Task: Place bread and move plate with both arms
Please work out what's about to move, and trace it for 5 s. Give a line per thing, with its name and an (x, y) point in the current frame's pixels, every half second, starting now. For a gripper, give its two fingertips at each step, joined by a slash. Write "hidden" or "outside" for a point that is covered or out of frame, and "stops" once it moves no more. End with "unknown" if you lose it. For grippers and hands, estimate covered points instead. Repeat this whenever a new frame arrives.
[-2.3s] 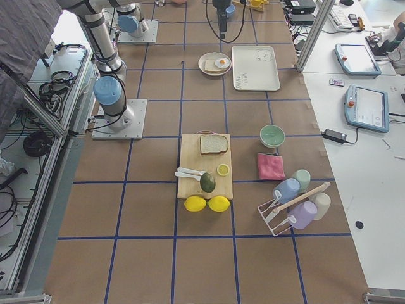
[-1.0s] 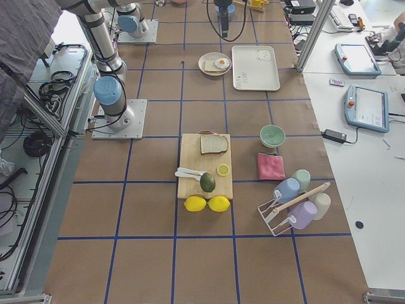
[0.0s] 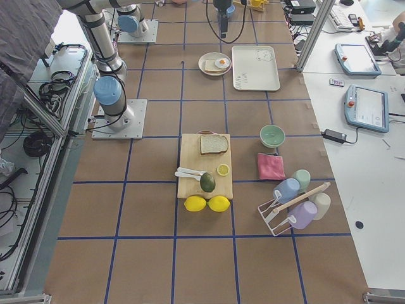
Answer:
robot's right gripper: (222, 25)/(223, 37) (222, 25)/(224, 38) (222, 25)/(223, 38) (222, 36)/(223, 47) (219, 81)/(219, 94) (216, 117)/(217, 130) (212, 127)/(213, 140) (210, 132)/(211, 143) (210, 133)/(210, 144) (209, 135)/(210, 146) (208, 138)/(209, 147)

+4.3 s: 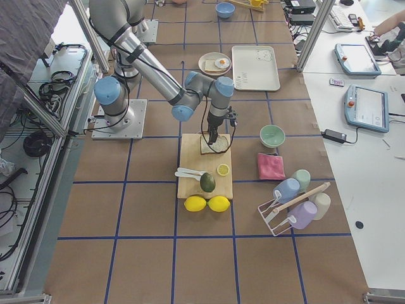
plain bread slice: (214, 144) (214, 145) (214, 145) (217, 134) (220, 122) (221, 105) (220, 83) (220, 62) stops
robot's right gripper: (209, 133)/(210, 145) (209, 137)/(209, 147) (209, 140)/(209, 146) (209, 141)/(209, 143) (213, 128)/(213, 129) (220, 96)/(220, 97) (215, 69)/(214, 69) (216, 58)/(215, 58) stops

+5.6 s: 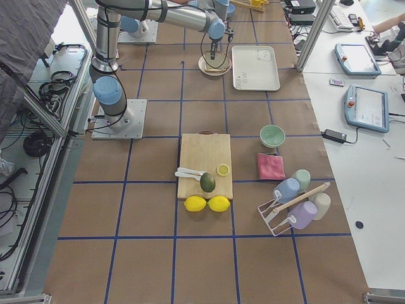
robot's left gripper: outside outside outside outside outside outside outside (216, 12)/(217, 20) (213, 36)/(215, 43) (210, 48)/(211, 55) (211, 51)/(211, 56)
robot's right gripper: (213, 59)/(212, 60) (212, 59)/(212, 60) (214, 57)/(213, 60) (214, 54)/(211, 61) (218, 45)/(215, 54) (228, 40)/(227, 52) (224, 34)/(228, 45) (217, 25)/(221, 37) (217, 28)/(221, 39) (218, 30)/(221, 42) (218, 31)/(221, 43)

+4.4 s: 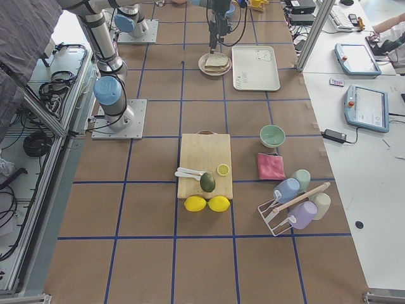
plain bread slice: (216, 60) (215, 60) (214, 60) (217, 58) (223, 55) (239, 48) (248, 52) (254, 59) stops
round cream plate: (215, 64) (214, 63) (213, 63) (215, 61) (221, 58) (237, 51) (246, 55) (253, 61) stops
bread slice with fried egg: (216, 65) (215, 64) (214, 64) (216, 62) (222, 59) (239, 53) (247, 56) (253, 62) stops
robot's left gripper: (211, 47)/(212, 54) (211, 51)/(211, 56) (211, 53)/(211, 56) (213, 52)/(213, 53) (219, 48)/(219, 48) (233, 42)/(233, 43) (247, 45)/(248, 45) (248, 53)/(249, 53) (249, 51)/(249, 51) (240, 27)/(245, 31) (218, 4)/(222, 10)

